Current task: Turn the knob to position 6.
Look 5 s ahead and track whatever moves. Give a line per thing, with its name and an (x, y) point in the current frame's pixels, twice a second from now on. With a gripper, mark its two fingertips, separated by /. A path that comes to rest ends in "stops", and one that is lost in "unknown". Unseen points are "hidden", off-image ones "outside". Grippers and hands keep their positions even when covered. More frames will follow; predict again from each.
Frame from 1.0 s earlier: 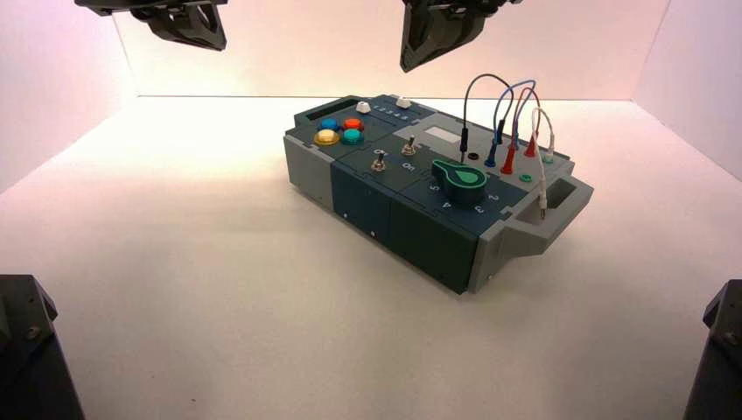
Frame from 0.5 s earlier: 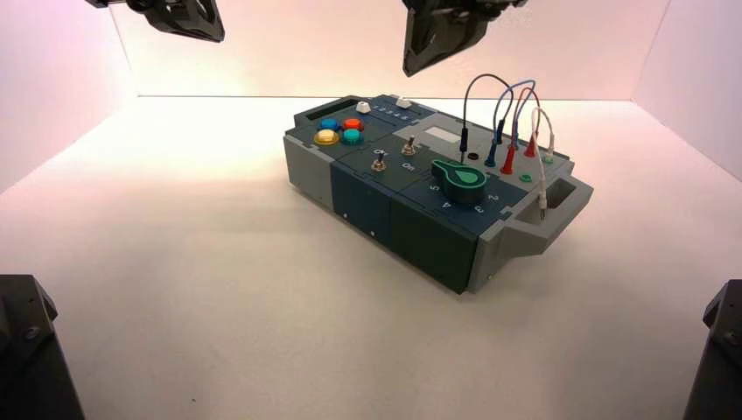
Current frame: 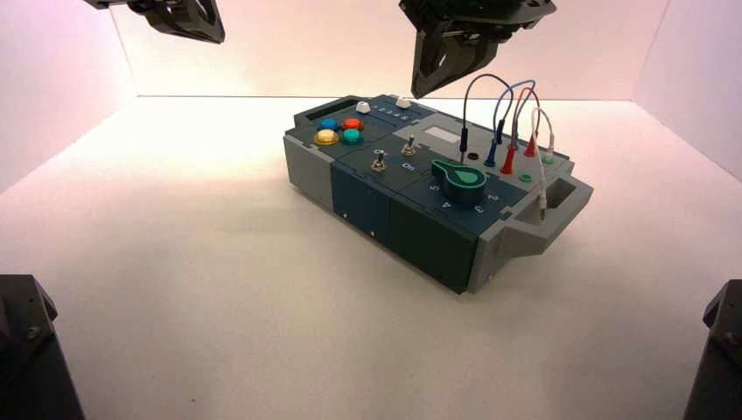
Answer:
robot's left gripper: (215, 30)/(216, 30) (217, 33)/(217, 33) (222, 29)/(222, 29) (219, 12)/(219, 12) outside outside outside outside outside outside outside
robot's right gripper: (421, 83)/(421, 83) (418, 98)/(419, 98) (416, 125)/(416, 125) (421, 154)/(421, 154) (412, 172)/(412, 172) (411, 167)/(412, 167) (426, 160)/(427, 160) (433, 170)/(433, 170) (430, 165)/(430, 165) (414, 131)/(414, 130) (414, 88)/(414, 88)

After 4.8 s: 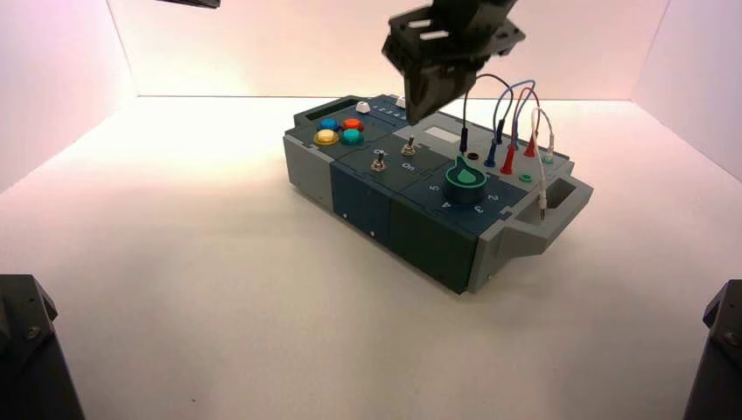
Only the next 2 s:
robot's left gripper: outside (212, 2)/(212, 2) (212, 2)/(212, 2) (214, 9)/(214, 9) (214, 10)/(214, 10)
robot's right gripper: (413, 108)/(414, 108) (429, 80)/(429, 80) (480, 35)/(481, 35) (492, 49)/(492, 49) (483, 60)/(483, 60)

